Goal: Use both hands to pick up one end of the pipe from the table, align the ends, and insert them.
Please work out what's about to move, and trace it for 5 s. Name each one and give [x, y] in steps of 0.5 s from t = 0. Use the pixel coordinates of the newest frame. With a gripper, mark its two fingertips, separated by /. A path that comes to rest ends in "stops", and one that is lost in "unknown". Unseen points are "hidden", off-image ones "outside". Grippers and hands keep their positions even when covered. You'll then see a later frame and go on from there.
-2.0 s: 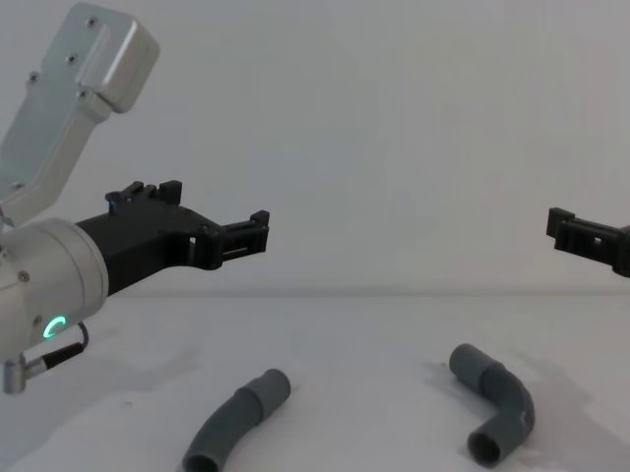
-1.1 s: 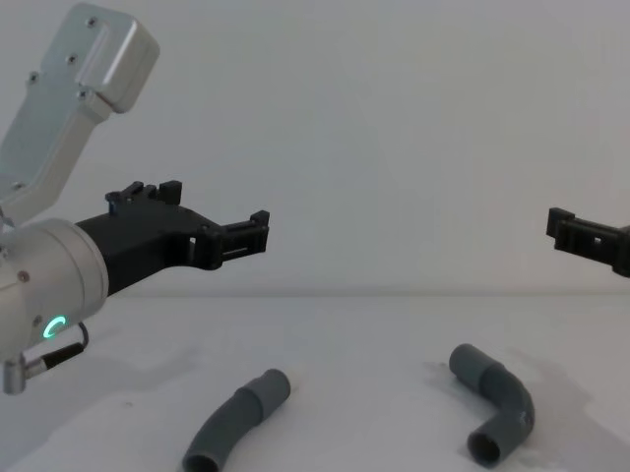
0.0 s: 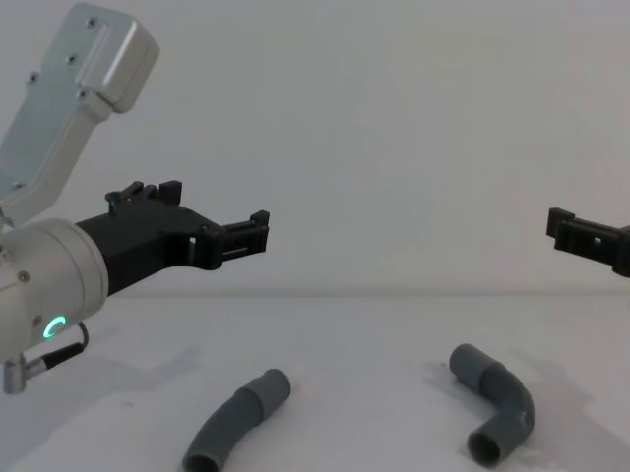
robot's left gripper: [181, 189]/[263, 222] [181, 189]/[263, 222] [181, 191]/[262, 224] [180, 218]/[259, 250] [199, 237]/[275, 271] [213, 260]/[288, 293] [208, 293]/[287, 326] [206, 321]/[284, 357] [210, 339]/[286, 375] [218, 357]/[292, 393] [227, 369]/[300, 405]

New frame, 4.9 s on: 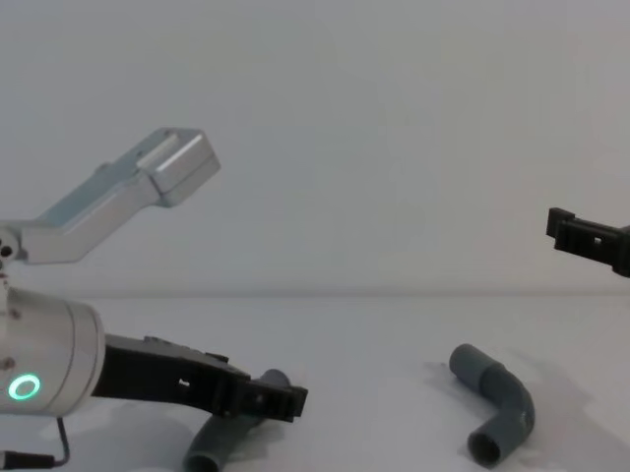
robot's left gripper: [224, 367]/[297, 403] [234, 376]/[307, 411] [235, 387]/[308, 420] [236, 391]/[304, 419] [245, 395]/[296, 416] [249, 397]/[293, 415] [253, 399]/[288, 414] [255, 400]/[284, 412] stops
robot's right gripper: [553, 213]/outside [553, 213]/outside [553, 213]/outside [553, 213]/outside [553, 213]/outside [553, 213]/outside [553, 213]/outside [542, 244]/outside [525, 302]/[612, 281] [501, 317]/[587, 297] [488, 344]/[572, 322]

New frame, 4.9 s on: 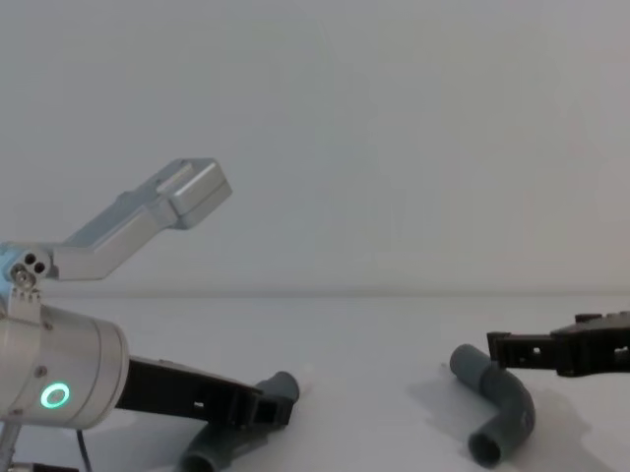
gray hose with white connector: [243, 417] [243, 417] [243, 417] [243, 417] [243, 417] [243, 417] [243, 417] [243, 417] [248, 414] [267, 368] [277, 332]
gray hose with open socket: [498, 400] [498, 400] [498, 400] [498, 400] [498, 400] [504, 400] [513, 399] [514, 396] [516, 371] [524, 323] [536, 300]
robot's left gripper: [256, 400]/[283, 411] [256, 400]/[283, 411] [256, 400]/[283, 411] [256, 400]/[283, 411] [256, 400]/[283, 411] [256, 400]/[283, 411] [256, 401]/[283, 411] [256, 401]/[283, 411] [261, 398]/[287, 409] [289, 350]/[314, 364] [303, 312]/[324, 329]
robot's right gripper: [490, 340]/[575, 318] [475, 359]/[559, 336] [464, 373]/[548, 351] [464, 385]/[548, 365] [466, 389]/[549, 371] [484, 387]/[530, 378] [501, 385]/[519, 381] [500, 385]/[518, 381] [502, 358]/[519, 355] [510, 291]/[526, 290] [515, 286]/[529, 282]

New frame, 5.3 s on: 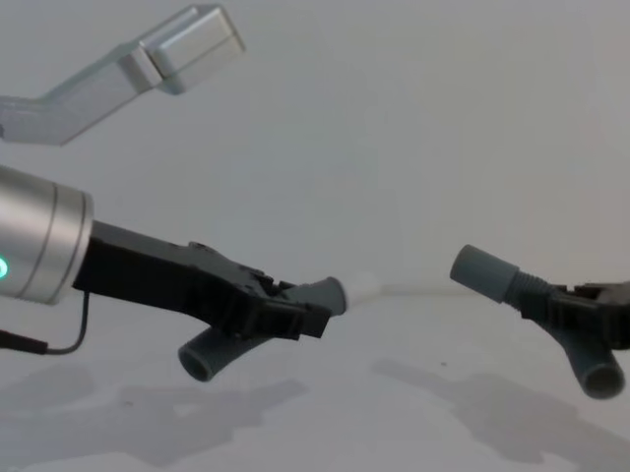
gray hose with white connector: [274, 319] [268, 319] [281, 317] [294, 316] [308, 320] [318, 329] [324, 334] [328, 336] [330, 337] [334, 338] [333, 343]
gray hose with open socket: [547, 310] [566, 305] [569, 320] [572, 334] [573, 346] [574, 356] [580, 366] [579, 368] [576, 370] [570, 373] [566, 372]
robot's left gripper: [302, 304]/[321, 322] [298, 305]/[314, 324] [305, 296]/[318, 315] [324, 299]/[336, 317] [345, 315]/[356, 333] [355, 326]/[366, 343] [360, 332]/[371, 348] [364, 336]/[375, 352] [365, 337]/[375, 352] [369, 339]/[379, 353] [371, 345]/[380, 359]
robot's right gripper: [524, 295]/[535, 290] [549, 291]/[556, 284] [563, 307]/[567, 296] [566, 335]/[568, 320] [563, 344]/[565, 328] [566, 356]/[567, 339] [572, 368]/[571, 351] [570, 368]/[570, 351] [566, 370]/[566, 353] [561, 372]/[560, 355] [555, 367]/[555, 350]

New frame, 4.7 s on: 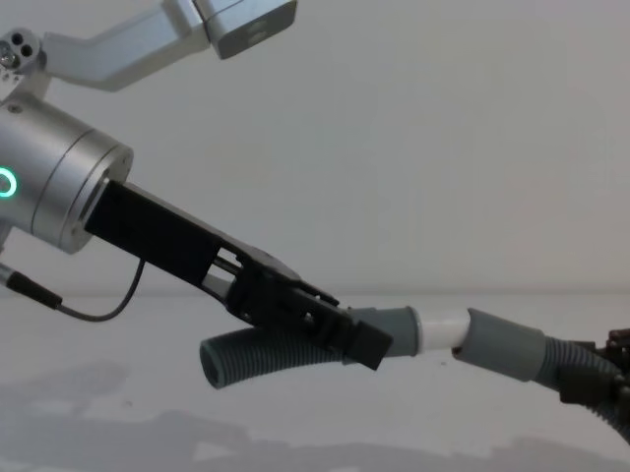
gray hose with white connector: [336, 340] [332, 345] [334, 340] [367, 354] [390, 365] [374, 367] [346, 372] [326, 384] [315, 389] [305, 391] [295, 394]
gray hose with open socket: [568, 373] [564, 371] [567, 375] [571, 375] [574, 375] [570, 374] [569, 374] [564, 379] [556, 376] [548, 372] [539, 368]
robot's left gripper: [371, 341]/[380, 355] [367, 347]/[377, 361] [367, 342]/[377, 355] [397, 347]/[407, 360] [420, 360]/[429, 373] [407, 359]/[416, 373] [376, 365]/[383, 380] [358, 377]/[362, 394] [343, 386]/[344, 404] [331, 390]/[330, 408] [329, 392]/[327, 409]
robot's right gripper: [558, 371]/[558, 354] [555, 366]/[554, 349] [559, 374]/[557, 357] [564, 383]/[561, 364] [562, 380]/[559, 362] [562, 378]/[560, 359] [562, 376]/[560, 356] [558, 378]/[555, 357] [545, 385]/[543, 363] [536, 391]/[534, 367] [521, 360]/[522, 337]

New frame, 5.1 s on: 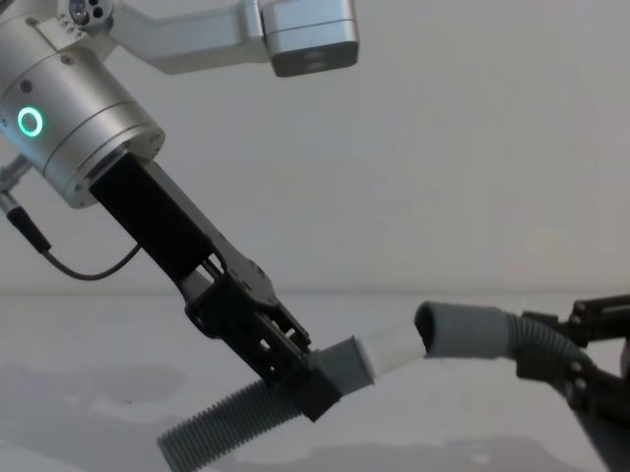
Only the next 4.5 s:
gray hose with white connector: [293, 394] [275, 394] [260, 381] [259, 351] [268, 338] [270, 331] [272, 322] [274, 313] [280, 309] [287, 306]
gray hose with open socket: [537, 359] [528, 294] [527, 273] [522, 281] [516, 263] [519, 264] [520, 272] [521, 281] stops
robot's left gripper: [327, 392]/[325, 409] [311, 389]/[309, 406] [294, 376]/[292, 392] [293, 350]/[292, 365] [301, 335]/[300, 348] [302, 329]/[301, 343] [292, 325]/[290, 338] [303, 318]/[301, 331] [320, 312]/[318, 324] [323, 311]/[320, 323]
robot's right gripper: [518, 345]/[520, 323] [510, 282]/[518, 260] [513, 263]/[522, 240] [509, 273]/[519, 248] [502, 254]/[512, 230] [505, 256]/[515, 230] [508, 270]/[516, 244] [508, 276]/[517, 250] stops

